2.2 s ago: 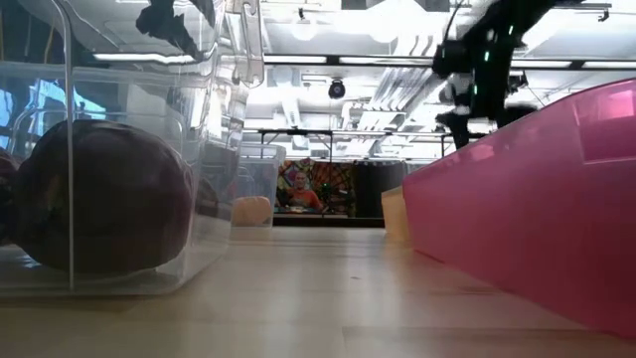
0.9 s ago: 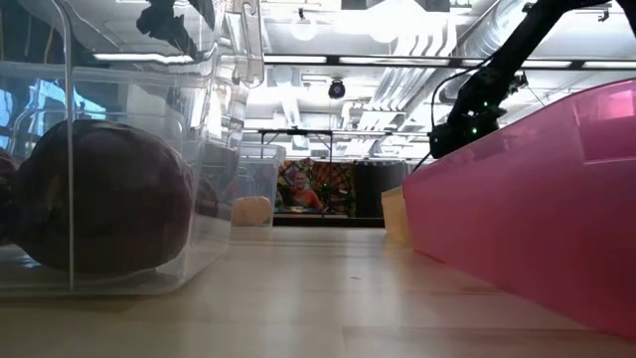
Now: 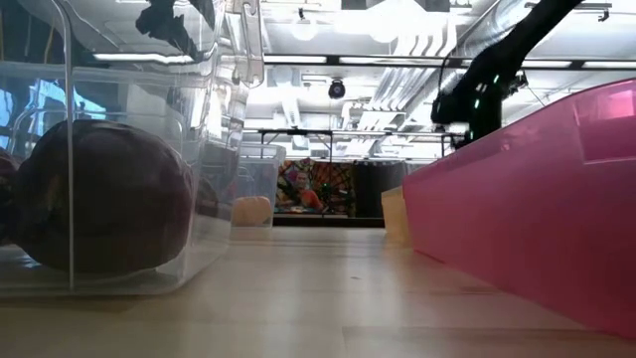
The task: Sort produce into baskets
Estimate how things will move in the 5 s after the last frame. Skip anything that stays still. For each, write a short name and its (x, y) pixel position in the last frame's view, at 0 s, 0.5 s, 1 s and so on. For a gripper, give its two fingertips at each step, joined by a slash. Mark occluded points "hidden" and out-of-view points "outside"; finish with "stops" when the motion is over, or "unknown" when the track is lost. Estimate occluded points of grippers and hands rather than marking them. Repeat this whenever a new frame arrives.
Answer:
clear plastic bin: (109, 145) (109, 145) (109, 145) (109, 145) (109, 145) (109, 145) (113, 145) (123, 145) (133, 145) (139, 145) (139, 145)
purple bell pepper: (103, 197) (103, 197) (103, 197) (103, 197) (103, 197) (103, 197) (109, 197) (125, 198) (140, 199) (149, 199) (149, 199)
purple bell pepper: (2, 196) (2, 196) (2, 196) (2, 196) (2, 196) (2, 196) (6, 196) (16, 195) (26, 194) (32, 194) (32, 194)
small yellow produce: hidden (464, 130) (452, 149) hidden hidden hidden hidden hidden hidden hidden hidden
robot's left gripper: (205, 60)/(230, 36) (197, 64)/(221, 38) (193, 65)/(209, 40) (184, 72)/(196, 45) (77, 76)/(97, 46) outside outside outside outside outside outside
robot's right gripper: (477, 201)/(492, 199) (448, 131)/(466, 141) (443, 124)/(466, 132) (474, 133)/(500, 139) (498, 132)/(521, 129) (496, 130)/(516, 126) (488, 128)/(509, 124) (482, 127)/(503, 124) (480, 126)/(501, 124) (480, 126)/(501, 124) (468, 123)/(490, 123)

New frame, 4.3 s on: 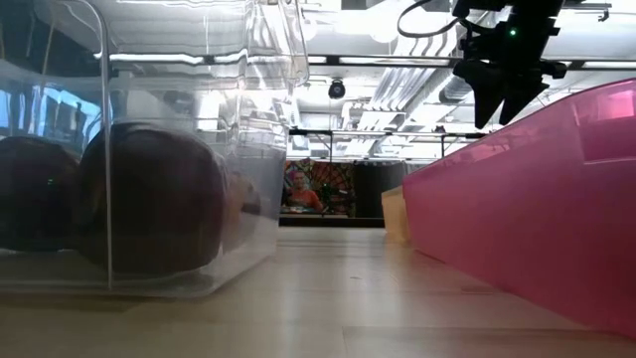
clear plastic bin: (139, 145) (139, 145) (139, 145) (135, 115) (155, 143) stops
purple bell pepper: (149, 199) (149, 199) (149, 199) (152, 152) (202, 197) stops
purple bell pepper: (32, 194) (32, 194) (32, 194) (32, 184) (56, 195) stops
robot's left gripper: outside outside outside outside outside outside outside outside outside outside (212, 38)/outside
robot's right gripper: (480, 126)/(501, 124) (476, 125)/(497, 124) (464, 122)/(486, 123) (465, 123)/(487, 124) (465, 123)/(486, 124) (464, 122)/(486, 122) (464, 122)/(486, 123) (464, 122)/(486, 123) (465, 122)/(486, 123) (465, 122)/(486, 122) (461, 119)/(482, 120)

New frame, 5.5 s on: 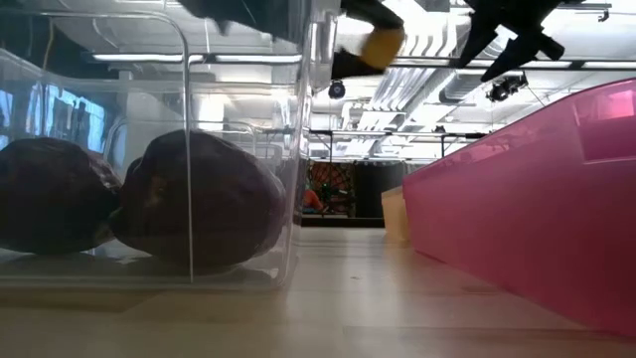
small yellow produce: (382, 46) (430, 95) hidden hidden hidden hidden hidden hidden hidden hidden hidden
robot's left gripper: (384, 65)/(398, 27) (430, 110)/(452, 81) (431, 113)/(456, 73) (403, 93)/(431, 50) (272, 50)/(274, 9) outside outside outside outside outside outside
robot's right gripper: (460, 68)/(481, 80) (471, 79)/(493, 88) (465, 88)/(487, 96) (476, 71)/(498, 81) (486, 73)/(508, 82) (490, 77)/(512, 84) (492, 78)/(514, 84) stops

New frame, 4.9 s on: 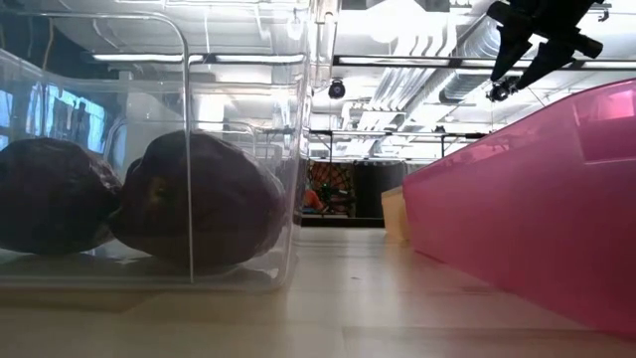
red bell pepper: hidden hidden hidden hidden hidden (340, 4) (469, 50) hidden hidden hidden hidden
robot's left gripper: outside outside outside outside outside (356, 15)/outside (478, 73)/(515, 11) (488, 61)/outside (470, 51)/outside outside outside
robot's right gripper: (495, 81)/(517, 88) (497, 82)/(519, 89) (499, 83)/(521, 90) (499, 83)/(521, 90) (498, 83)/(521, 90) (498, 83)/(522, 92) (498, 83)/(522, 92) (498, 83)/(522, 91) (497, 83)/(521, 91) (487, 87)/(511, 95) (442, 1)/(455, 32)

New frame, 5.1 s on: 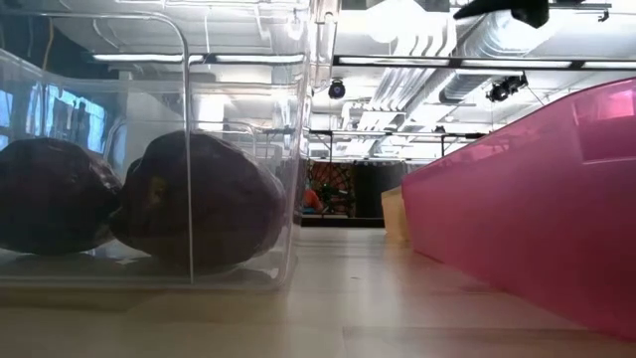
purple bell pepper: (199, 201) (199, 201) (199, 201) (200, 201) (206, 201) (213, 201) (214, 200) (216, 199) (223, 200) (231, 200) (234, 200)
purple bell pepper: (54, 196) (54, 196) (54, 196) (55, 196) (59, 196) (63, 196) (63, 196) (63, 196) (68, 196) stops
purple bell pepper: hidden hidden hidden hidden hidden hidden hidden (145, 93) (105, 152) (82, 196) (84, 201)
robot's right gripper: outside/(455, 16) (439, 1)/(458, 42) (445, 11)/(463, 52) (451, 19)/(467, 58) (454, 21)/(470, 59) (453, 21)/(470, 59) (453, 20)/(470, 59) (450, 21)/(468, 59) (449, 18)/(467, 57) outside/(459, 42) outside/(450, 21)

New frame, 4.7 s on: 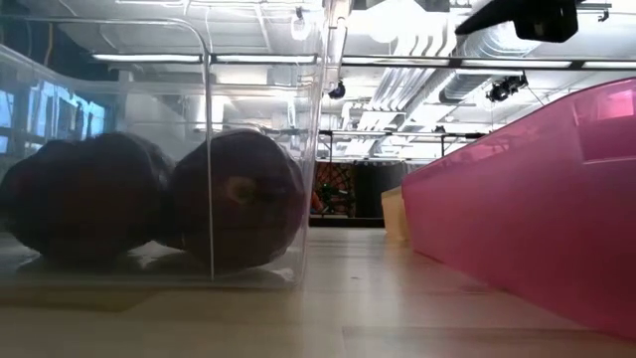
robot's left gripper: outside (211, 11)/outside (174, 72)/(165, 18) (159, 114)/(150, 59) (158, 120)/(149, 63) stops
robot's right gripper: outside/(460, 31) outside/(448, 21) outside/(456, 21) outside/(462, 18) outside (485, 2)/(469, 42) (514, 43)/(490, 77) (518, 114)/(495, 133) (515, 109)/(498, 138) (527, 48)/(503, 84) (526, 64)/(503, 98)

